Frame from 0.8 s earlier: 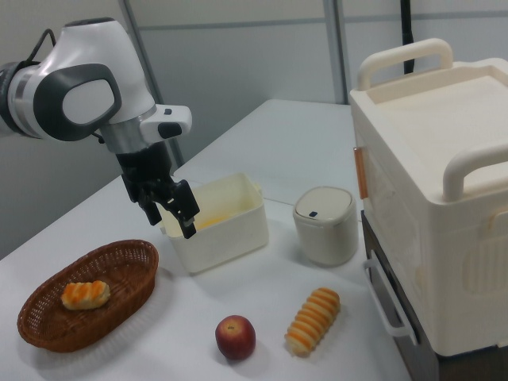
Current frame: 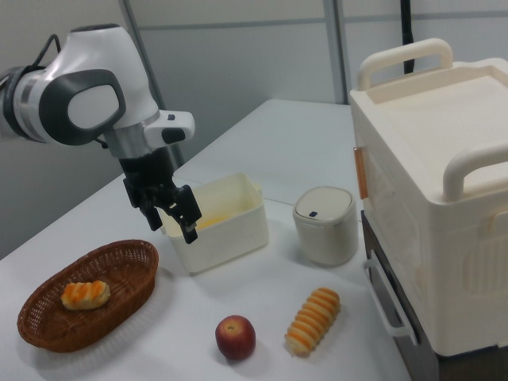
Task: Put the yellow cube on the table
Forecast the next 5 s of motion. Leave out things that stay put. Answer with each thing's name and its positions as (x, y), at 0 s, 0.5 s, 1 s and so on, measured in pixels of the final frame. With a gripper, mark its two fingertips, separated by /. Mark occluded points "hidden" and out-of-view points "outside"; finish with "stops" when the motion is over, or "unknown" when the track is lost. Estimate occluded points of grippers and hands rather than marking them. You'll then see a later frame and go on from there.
yellow cube: hidden hidden hidden hidden hidden hidden hidden hidden hidden (281, 306) (241, 306)
gripper: (192, 240)/(160, 229) (210, 260)/(178, 248) (240, 284)/(208, 273) (289, 309)/(253, 297) (315, 322)/(279, 307) (363, 367)/(311, 349) outside outside outside (330, 359)/(298, 355) (220, 271)/(193, 270)

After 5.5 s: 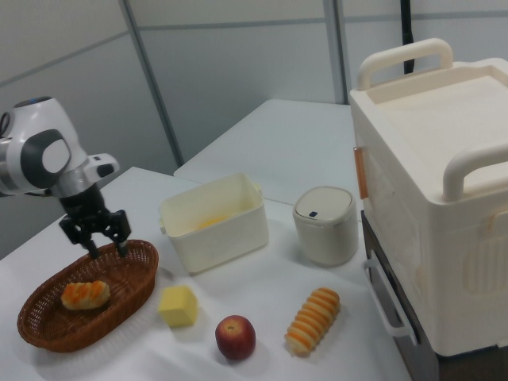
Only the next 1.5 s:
yellow cube: (179, 306) (186, 305) stops
gripper: (125, 254)/(99, 256) (135, 259)/(101, 260) (196, 258)/(165, 252) (222, 245)/(190, 235)

